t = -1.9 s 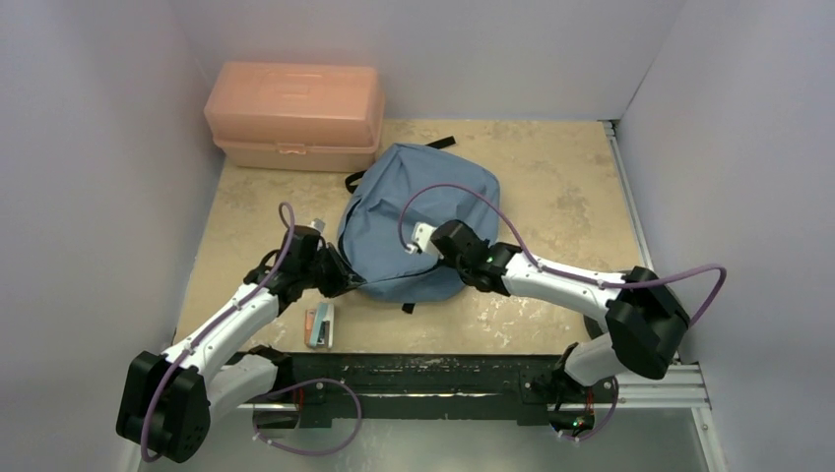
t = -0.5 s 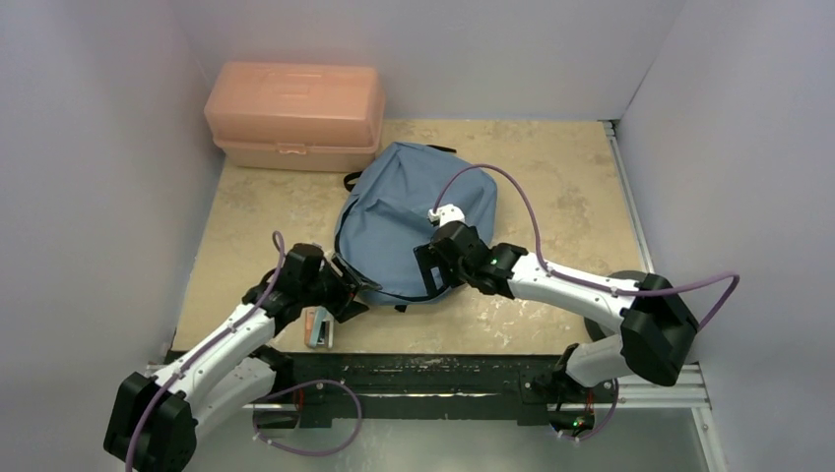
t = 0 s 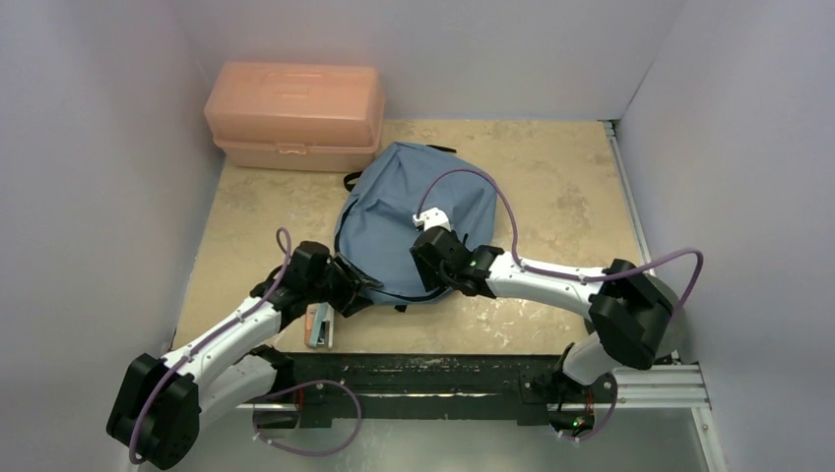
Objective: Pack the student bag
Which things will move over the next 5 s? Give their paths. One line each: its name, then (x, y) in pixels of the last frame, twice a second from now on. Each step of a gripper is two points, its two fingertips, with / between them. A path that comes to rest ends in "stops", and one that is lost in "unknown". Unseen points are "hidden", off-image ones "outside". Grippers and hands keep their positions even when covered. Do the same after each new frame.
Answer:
robot's left gripper: (372, 300)/(380, 285) (372, 298)/(379, 287) (370, 294)/(370, 294) (370, 292)/(370, 292) (368, 292)/(368, 292) (372, 299)/(372, 299) (376, 302)/(377, 301) (370, 304)/(383, 297) (374, 312)/(385, 304) stops
robot's right gripper: (427, 274)/(447, 265) (439, 270)/(442, 269) (451, 260)/(451, 260) (459, 246)/(459, 246) (479, 237)/(479, 237) (455, 231)/(484, 217) (437, 266)/(449, 267) (449, 282)/(460, 284) (453, 265)/(464, 265) stops

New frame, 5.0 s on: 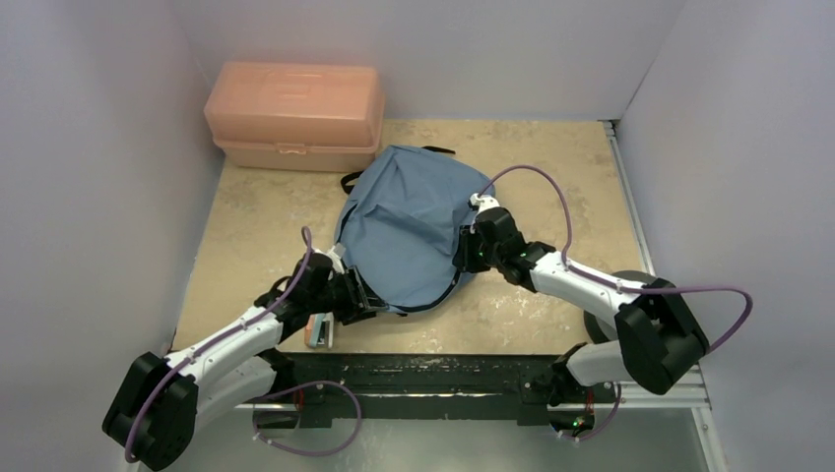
robot's left gripper: (376, 313)/(386, 306) (376, 313)/(386, 306) (381, 307)/(381, 307) (379, 305)/(379, 305) (371, 306)/(371, 306) (374, 307)/(374, 307) (387, 321)/(397, 316) (378, 260)/(398, 250) (384, 239)/(404, 221) (395, 235)/(395, 235) (401, 235)/(401, 235)
robot's right gripper: (454, 260)/(461, 259) (449, 269)/(453, 268) (441, 276)/(441, 276) (418, 298)/(418, 298) (477, 243)/(477, 243) (460, 207)/(485, 203) (413, 214)/(425, 210) (417, 243)/(428, 237) (425, 244)/(425, 244) (431, 238)/(437, 236) (434, 246)/(438, 245)

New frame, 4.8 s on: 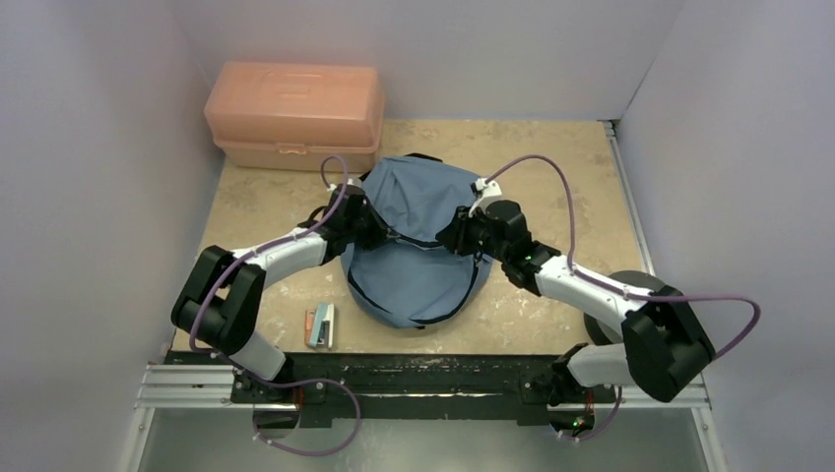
robot's left gripper: (398, 236)/(398, 236) (401, 236)/(401, 236) (402, 236)/(402, 236) (399, 240)/(401, 239) (401, 243)/(402, 243) (399, 247)/(405, 246) (442, 230)/(453, 234) (440, 253)/(447, 256) (450, 254)/(450, 254) (415, 247)/(415, 247) (381, 239)/(381, 239)
robot's right gripper: (437, 235)/(442, 234) (444, 260)/(445, 259) (439, 241)/(453, 236) (435, 244)/(460, 249) (451, 246)/(460, 260) (459, 252)/(459, 252) stops

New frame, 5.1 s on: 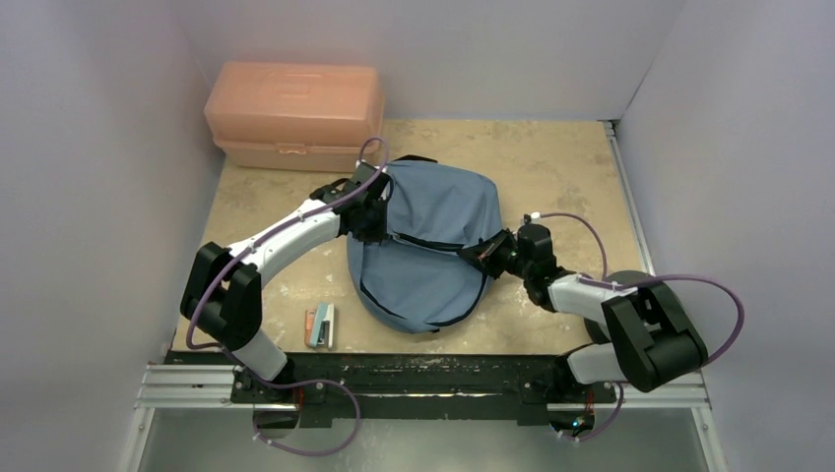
light blue stapler: (322, 325) (322, 325) (322, 325) (322, 325) (322, 325) (322, 325) (321, 325) (318, 325) (324, 296) (447, 262) (464, 265)
robot's left gripper: (380, 239)/(380, 239) (359, 241)/(375, 240) (274, 255)/(299, 247) (233, 279)/(255, 267) (246, 281)/(267, 271) (249, 282)/(271, 272) (251, 282)/(272, 273) (251, 283)/(272, 274) (260, 275)/(283, 267) (365, 211)/(390, 215) (424, 206)/(444, 227)
robot's right gripper: (461, 253)/(461, 253) (458, 240)/(471, 246) (353, 297)/(375, 279) (329, 332)/(347, 323) (332, 332)/(348, 327) (330, 331)/(343, 327) (326, 330)/(335, 327) (329, 328)/(329, 328) (336, 289)/(336, 289) (460, 267)/(460, 267) (487, 269)/(487, 269)

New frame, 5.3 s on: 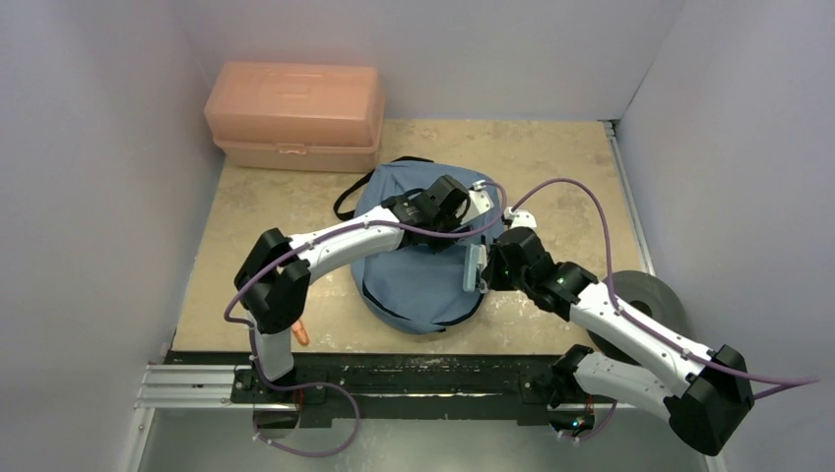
light blue stapler: (474, 267) (472, 270) (457, 264) (441, 258) (428, 252) hidden hidden hidden hidden hidden hidden
robot's left gripper: (427, 209)/(441, 235) (422, 216)/(433, 244) (424, 214)/(426, 218) (428, 212)/(428, 212) (427, 214)/(427, 214) (429, 218)/(429, 218) (431, 220)/(431, 220) (421, 211)/(421, 211) (417, 210)/(424, 215) (295, 248)/(333, 235) (284, 333)/(304, 310)
robot's right gripper: (485, 273)/(485, 273) (483, 274)/(483, 274) (476, 278)/(476, 278) (453, 275)/(453, 275) (435, 257)/(435, 257) (440, 236)/(440, 236) (436, 223)/(436, 223) (416, 211)/(422, 220) (412, 229)/(428, 230) (429, 239)/(454, 233) (429, 244)/(453, 236)

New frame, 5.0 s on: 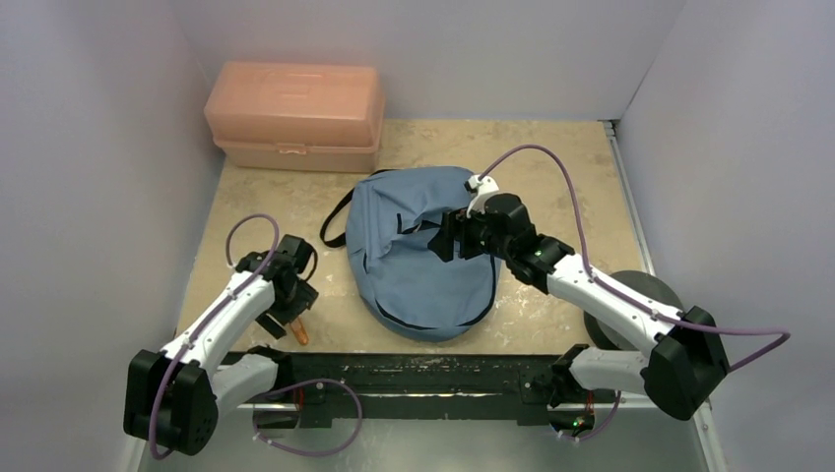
small orange marker: (298, 327) (298, 327) (333, 297) (369, 268) (393, 260) (418, 252) (436, 245) (433, 245) (433, 241) (432, 234) (432, 228)
robot's left gripper: (284, 332)/(305, 310) (287, 328)/(294, 317) (322, 256)/(325, 252) (365, 260)/(370, 257) (371, 258)/(375, 255) (341, 260)/(376, 241) (367, 243)/(402, 243) (416, 206)/(433, 214) (428, 212)/(428, 212) stops
robot's right gripper: (429, 244)/(453, 236) (433, 246)/(455, 239) (406, 260)/(426, 251) (376, 271)/(386, 268) (376, 277)/(380, 276) (417, 268)/(417, 268) (436, 263)/(436, 263) (434, 262)/(434, 262) (434, 257)/(434, 257) (432, 253)/(432, 253) (426, 223)/(426, 223)

